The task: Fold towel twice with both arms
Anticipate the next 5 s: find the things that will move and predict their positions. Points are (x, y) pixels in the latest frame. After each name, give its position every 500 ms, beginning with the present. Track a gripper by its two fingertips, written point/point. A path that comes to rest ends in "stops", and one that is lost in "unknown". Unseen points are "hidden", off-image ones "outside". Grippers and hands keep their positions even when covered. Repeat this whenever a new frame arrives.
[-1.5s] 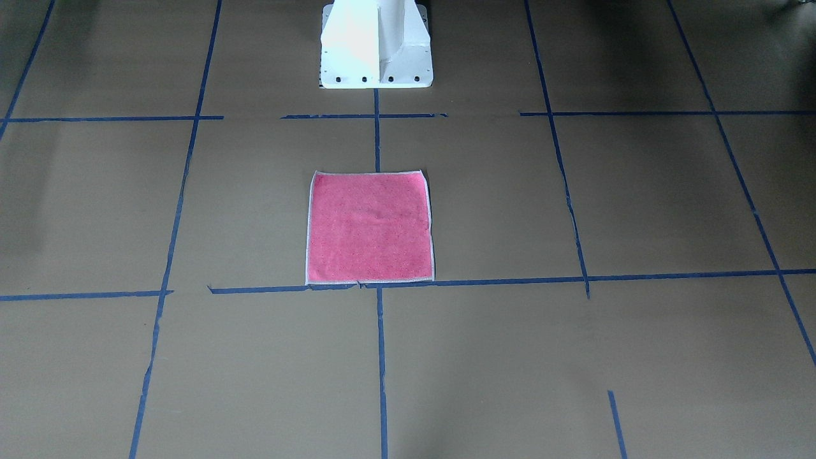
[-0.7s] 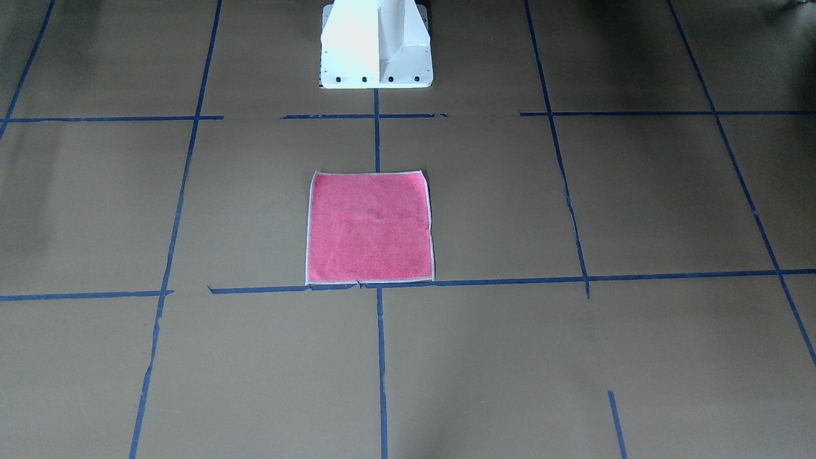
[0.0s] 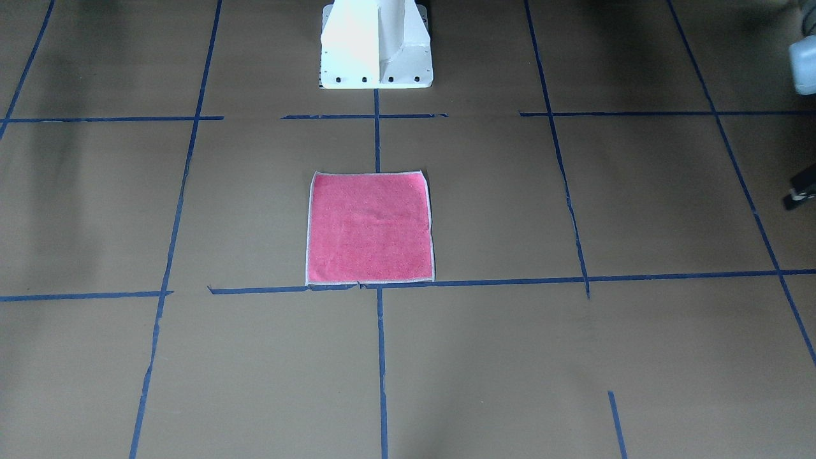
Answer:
robot's left gripper: outside/(785, 207) (679, 224)/(629, 226) (540, 199)/(494, 209) (471, 168)/(432, 188) (438, 146)/(405, 173) (438, 143)/(406, 169) (444, 148)/(413, 173) (445, 153)/(415, 178) (445, 156)/(414, 181) (443, 160)/(413, 184) (441, 163)/(414, 185)
robot's right gripper: outside (57, 217)/(1, 218) (194, 202)/(146, 195) (286, 175)/(244, 163) (317, 150)/(277, 136) (323, 151)/(283, 136) (321, 168)/(281, 153) (328, 192)/(289, 176) stops

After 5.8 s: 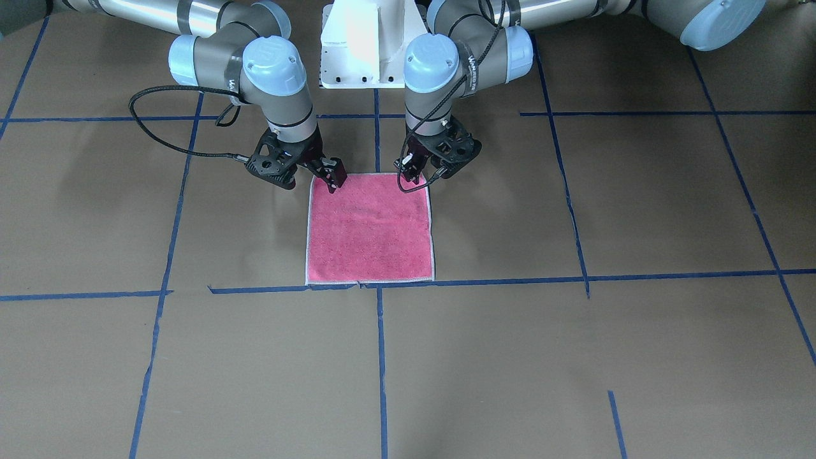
robot's left gripper: (435, 168)/(415, 183) (430, 171)/(415, 182) (429, 173)/(417, 183) (425, 176)/(418, 182) stops
robot's right gripper: (333, 190)/(296, 174) (334, 188)/(297, 172) (333, 188)/(297, 172) (333, 188)/(297, 172) (333, 189)/(296, 172) (329, 193)/(293, 176) (335, 187)/(300, 169) (333, 185)/(302, 169) (330, 184)/(306, 172) (323, 181)/(314, 176) (319, 178)/(318, 177)

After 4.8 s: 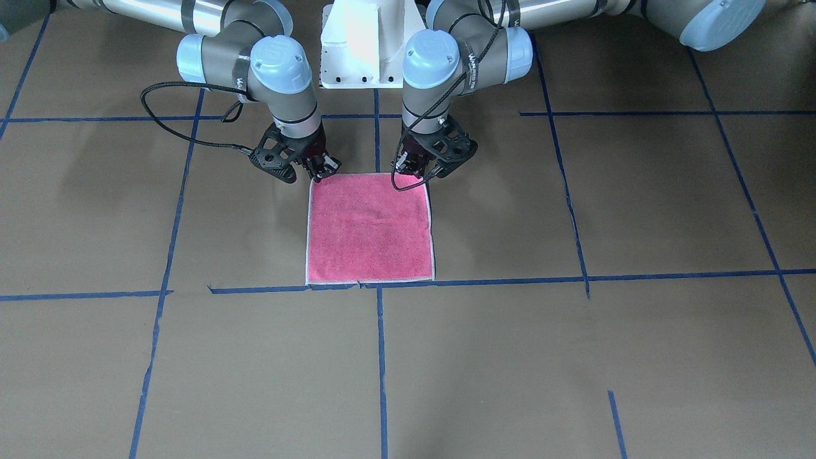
robot's right gripper: (321, 180)/(315, 177) (320, 177)/(320, 177) (319, 178)/(319, 178) (316, 180)/(316, 179) (315, 177)/(315, 177) (314, 162)/(314, 162) (312, 161)/(312, 161) (305, 172)/(304, 172) (305, 180)/(305, 180) (305, 184)/(305, 184) (309, 195)/(309, 195)

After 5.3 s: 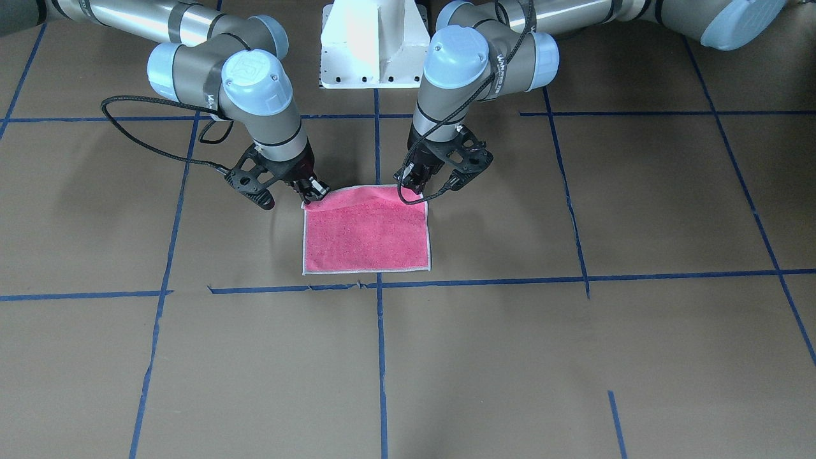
robot's left gripper: (417, 192)/(417, 193) (420, 205)/(420, 205) (424, 214)/(423, 214) (423, 223)/(423, 223) (422, 228)/(421, 228) (424, 232)/(423, 232) (423, 234)/(423, 234) (435, 237)/(421, 250) (459, 240)/(429, 266) (488, 224)/(449, 238) (481, 220)/(438, 226)
robot's right gripper: (309, 200)/(309, 200) (306, 207)/(306, 207) (310, 216)/(309, 216) (310, 223)/(310, 223) (308, 227)/(308, 227) (310, 231)/(310, 230) (313, 235)/(305, 229) (314, 250)/(280, 230) (303, 259)/(263, 235) (273, 241)/(227, 224) (206, 230)/(155, 225)

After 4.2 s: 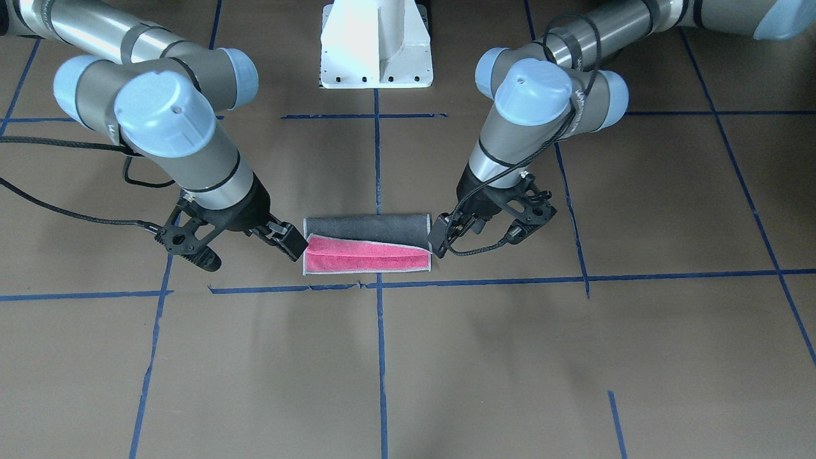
robot's left gripper: (474, 234)/(439, 255) (489, 220)/(447, 228) (471, 226)/(429, 232) (454, 223)/(418, 227) (445, 223)/(421, 225) (444, 222)/(421, 223) (441, 220)/(419, 221) (436, 218)/(418, 219) stops
robot's right gripper: (294, 255)/(252, 232) (238, 230)/(189, 220) (187, 232)/(134, 230) (183, 234)/(130, 232) (178, 236)/(125, 233) (146, 250)/(91, 247) (115, 259)/(59, 256) (114, 257)/(58, 256) (114, 254)/(59, 253) (111, 247)/(56, 246) (110, 244)/(55, 243)

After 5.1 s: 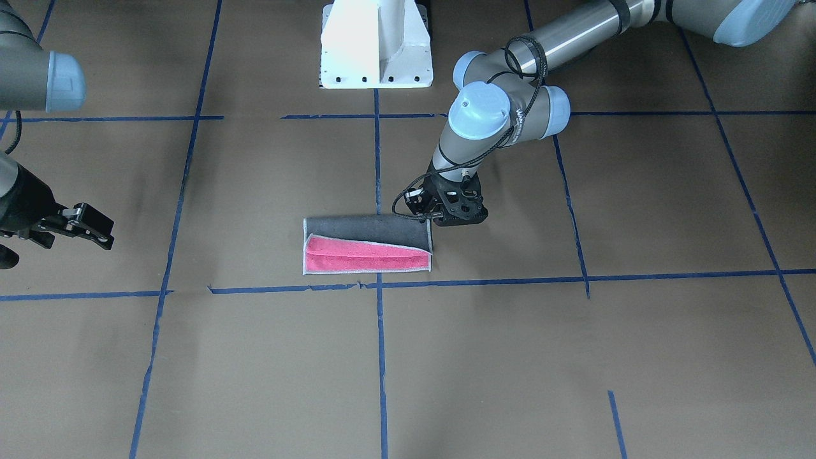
pink and grey towel: (367, 245) (367, 245) (367, 245) (366, 245) (364, 245) (359, 245) (349, 246) (341, 245) stops
robot's left gripper: (433, 220)/(421, 221) (430, 221)/(417, 222) (429, 222)/(420, 223) (423, 223)/(423, 223) (412, 225)/(412, 225) (388, 222)/(388, 222) (354, 232)/(353, 232) (319, 221)/(319, 221) (310, 219)/(310, 219) (315, 219)/(302, 216) (324, 218)/(279, 207)
robot's right gripper: (109, 244)/(54, 243) (108, 239)/(52, 237) (108, 238)/(52, 235) (108, 238)/(52, 235) (108, 238)/(52, 235) (104, 238)/(48, 236) (93, 239)/(37, 235) (84, 240)/(28, 237) (80, 239)/(24, 236) stops

